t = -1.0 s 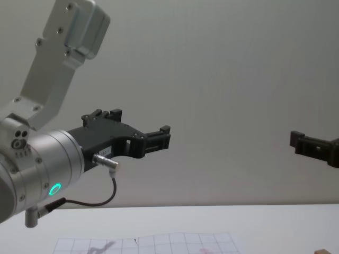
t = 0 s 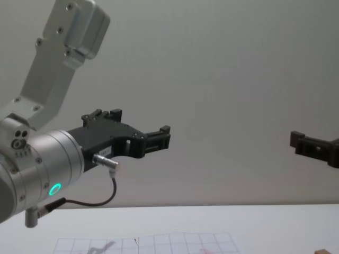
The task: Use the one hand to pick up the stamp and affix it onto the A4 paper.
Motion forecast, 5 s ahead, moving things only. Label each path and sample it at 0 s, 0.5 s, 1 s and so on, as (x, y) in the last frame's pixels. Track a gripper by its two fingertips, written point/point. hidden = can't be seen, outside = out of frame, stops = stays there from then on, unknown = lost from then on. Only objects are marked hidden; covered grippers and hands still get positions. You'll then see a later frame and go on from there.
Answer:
wooden stamp: (323, 253) (323, 253) (323, 253) (323, 253) (323, 253) (322, 253) (320, 253) (295, 243) (265, 230) (235, 216) (216, 232)
right gripper: (293, 138)/(338, 125) (320, 163)/(338, 150) outside outside outside outside outside outside outside (231, 216)/(245, 208) (213, 232)/(227, 227)

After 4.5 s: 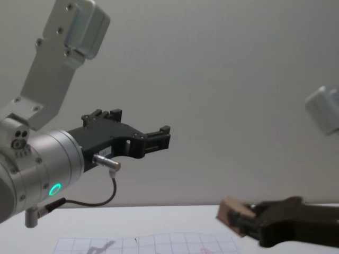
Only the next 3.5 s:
wooden stamp: (235, 216) (216, 232) (197, 247) (198, 245) (240, 208) (273, 205) (301, 224) (329, 244)
right gripper: (231, 216)/(245, 208) (213, 232)/(227, 227) (195, 248)/(209, 246) (195, 247)/(210, 246) (235, 210)/(250, 205) (270, 207)/(282, 201) (300, 228)/(308, 221) (331, 248)/(334, 241)

